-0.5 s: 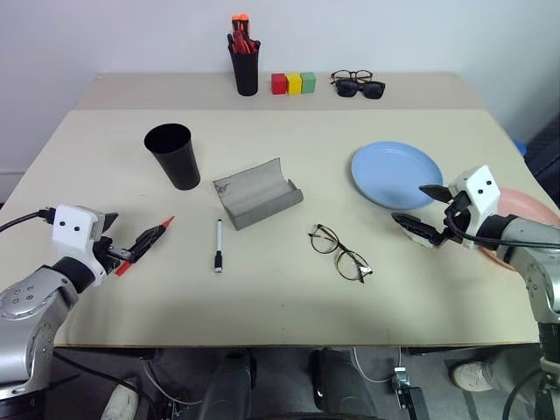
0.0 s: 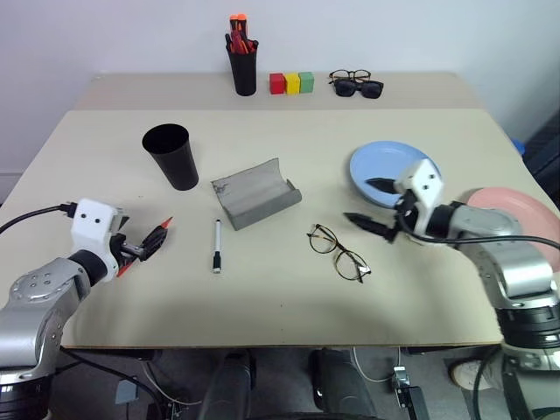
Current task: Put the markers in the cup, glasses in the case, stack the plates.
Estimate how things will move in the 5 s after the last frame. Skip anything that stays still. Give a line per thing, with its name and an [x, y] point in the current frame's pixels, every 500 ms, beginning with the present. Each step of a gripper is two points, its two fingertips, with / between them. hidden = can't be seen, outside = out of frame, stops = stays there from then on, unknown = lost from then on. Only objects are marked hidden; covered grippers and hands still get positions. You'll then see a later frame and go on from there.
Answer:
red marker: [144, 246] [133, 217] [121, 187] [148, 87] hidden [165, 155] [164, 156] [163, 157] [167, 155] stops
white marker with black cap: [218, 246] [218, 246] [218, 246] [213, 247] [213, 247] [216, 246] [206, 209] [196, 172] [172, 133] [157, 117] hidden
left gripper: [130, 218]/[166, 228] [124, 193]/[146, 199] [118, 168]/[126, 170] [138, 58]/[148, 57] [126, 79]/[163, 78] [168, 182]/[207, 198] [179, 177]/[203, 187] [190, 172]/[200, 177] [163, 121]/[178, 124] [142, 95]/[162, 97] [124, 48]/[157, 47]
right gripper: [365, 181]/[343, 213] [329, 185]/[307, 221] [292, 188]/[271, 228] [263, 157]/[237, 198] [271, 159]/[246, 198] [289, 171]/[271, 213] [286, 177]/[270, 220] [283, 183]/[269, 228] [273, 172]/[256, 216] [261, 158]/[240, 202] [261, 157]/[240, 202]

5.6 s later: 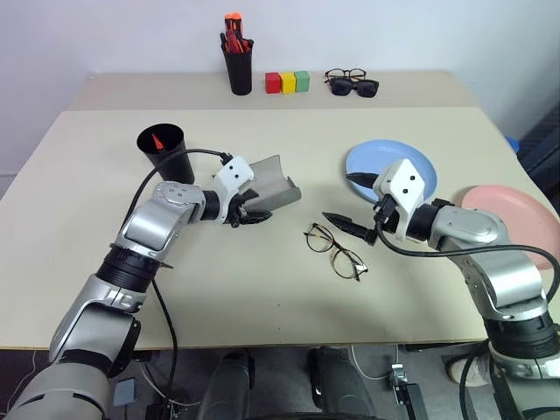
grey glasses case: [256, 190] [270, 207] [276, 213] [276, 213] [276, 213] [275, 213] [273, 216] [271, 224] [271, 235] [271, 243] [274, 243]
round thin-framed glasses: [336, 252] [338, 255] [342, 258] [342, 256] [313, 236] [274, 214] [274, 225] [272, 227] hidden hidden hidden
blue plate: [392, 173] [392, 173] [395, 174] [395, 174] [395, 174] [394, 174] [392, 174] [390, 172] [395, 171] [397, 171] [446, 193]
left gripper: [259, 194]/[272, 213] [267, 215]/[273, 230] [265, 203]/[268, 240] [237, 191]/[250, 228] [211, 196]/[231, 228] [196, 200]/[218, 223] [230, 179]/[237, 185] [256, 190]/[261, 196] [257, 204]/[263, 211] [264, 213]/[270, 224] [278, 215]/[283, 225]
right gripper: [345, 176]/[322, 213] [354, 208]/[331, 240] [351, 230]/[331, 260] [350, 241]/[342, 255] [318, 226]/[315, 231] [277, 200]/[275, 208] [283, 192]/[279, 218] [313, 198]/[303, 221] [349, 194]/[342, 209] [377, 192]/[372, 201] [417, 209]/[412, 218]

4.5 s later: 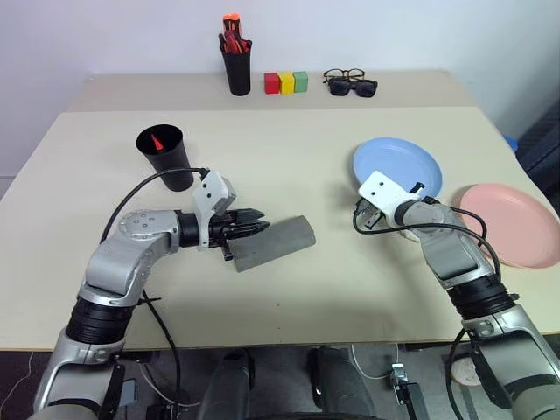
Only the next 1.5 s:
blue plate: [397, 171] [446, 193] [494, 215] [523, 228]
left gripper: [264, 213]/[270, 224] [278, 215]/[283, 225] [291, 216]/[297, 227] [299, 216]/[304, 228]
right gripper: [377, 192]/[372, 201] [417, 209]/[412, 218] [458, 226]/[453, 236] [484, 234]/[473, 250]

